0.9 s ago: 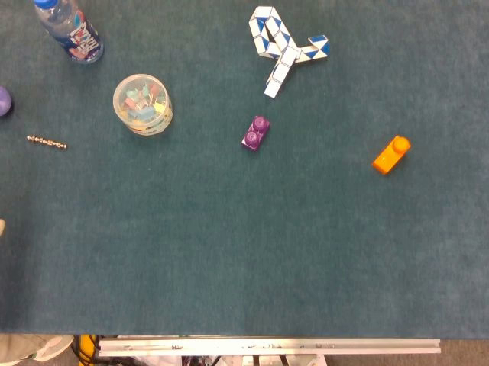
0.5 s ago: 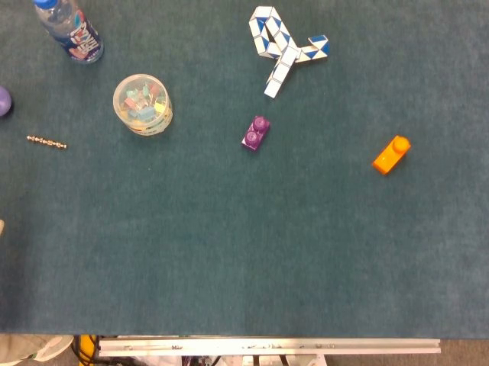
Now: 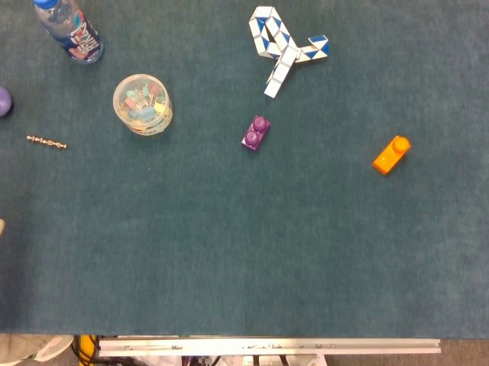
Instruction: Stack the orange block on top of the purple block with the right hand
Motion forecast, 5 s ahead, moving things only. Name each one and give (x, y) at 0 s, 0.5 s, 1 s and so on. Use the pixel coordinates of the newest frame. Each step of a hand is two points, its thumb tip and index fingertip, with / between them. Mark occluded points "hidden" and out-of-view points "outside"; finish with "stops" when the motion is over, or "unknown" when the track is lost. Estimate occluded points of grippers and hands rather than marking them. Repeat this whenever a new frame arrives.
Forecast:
orange block: (391, 156) (391, 156) (391, 156) (391, 156) (391, 156) (391, 156) (392, 154) (389, 151) (361, 138) (322, 130) (291, 128)
right hand: outside outside (463, 158)/(451, 128) (435, 156)/(420, 129) (419, 156)/(404, 131) (409, 157)/(394, 133) (405, 157)/(393, 137) (400, 154)/(392, 136) (374, 140)/(363, 122) (335, 131)/(323, 115) (304, 127)/(289, 112)

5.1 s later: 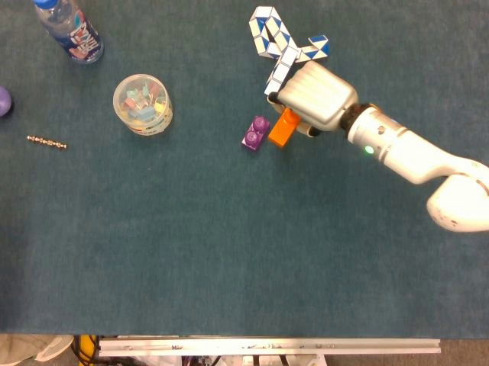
orange block: (285, 127) (264, 129) (255, 129) stops
right hand: (298, 126)/(283, 111) (276, 127)/(259, 114) (267, 126)/(251, 114) (266, 124)/(250, 114) (266, 125)/(250, 114) (267, 128)/(251, 116) (266, 129)/(250, 118) (275, 131)/(232, 104) (296, 122)/(243, 72) (419, 111)/(397, 53) outside

